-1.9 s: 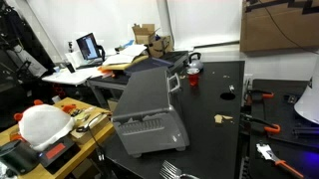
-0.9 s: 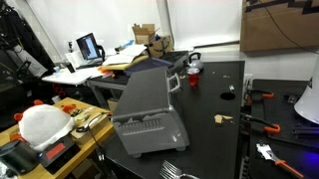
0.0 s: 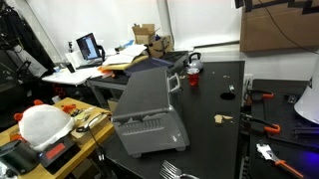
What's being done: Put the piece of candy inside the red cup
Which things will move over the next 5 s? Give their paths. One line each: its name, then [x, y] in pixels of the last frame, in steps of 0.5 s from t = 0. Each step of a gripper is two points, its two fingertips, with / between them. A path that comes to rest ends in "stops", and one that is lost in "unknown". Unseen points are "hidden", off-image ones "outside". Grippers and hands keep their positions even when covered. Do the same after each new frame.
gripper: [248, 11]/[239, 8] [238, 22]/[226, 22] [233, 35]/[219, 36] [228, 43]/[213, 45] [225, 49]/[209, 51] [225, 55]/[209, 58] [227, 60]/[211, 62] [230, 62]/[214, 64] [234, 65]/[218, 68] [242, 71]/[226, 75] [250, 79]/[233, 83]

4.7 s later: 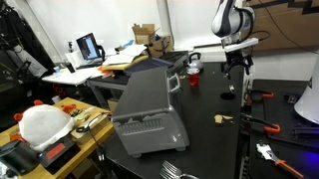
small wrapped candy: [232, 88] [232, 88] [232, 88] [232, 88] [232, 88] [232, 88] [232, 88] [232, 88] [231, 85] [229, 81] [227, 77]
gripper: [247, 75]/[230, 79] [250, 81]/[233, 85] [243, 83]/[227, 86] [236, 83]/[220, 85] [237, 85]/[221, 86] [241, 86]/[225, 88] [240, 88]/[229, 90] [236, 90]/[231, 90] [233, 88]/[229, 89] [229, 83]/[224, 84] [229, 78]/[225, 79]

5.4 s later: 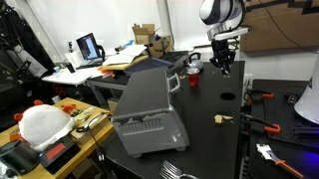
small wrapped candy: [226, 73] [217, 70] [202, 70] [195, 67] [188, 65] [189, 65] [190, 65] [191, 66] [192, 67] hidden hidden
gripper: [228, 73]/[224, 74] [218, 70]/[215, 71] [203, 68]/[200, 69] [192, 63]/[189, 63] [188, 60]/[185, 61] [188, 60]/[185, 61] [190, 60]/[187, 60] [193, 62]/[190, 62] [195, 62]/[191, 63] [199, 61]/[187, 63] [199, 57]/[187, 60]

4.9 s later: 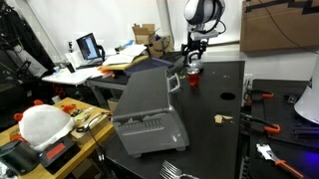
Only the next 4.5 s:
gripper: [199, 59]/[186, 61] [200, 52]/[188, 56] [201, 48]/[189, 52] [206, 43]/[194, 48] [208, 38]/[197, 44] [215, 35]/[204, 42] [220, 28]/[210, 35] [222, 21]/[216, 25] [222, 17]/[219, 19] [223, 10]/[222, 8]

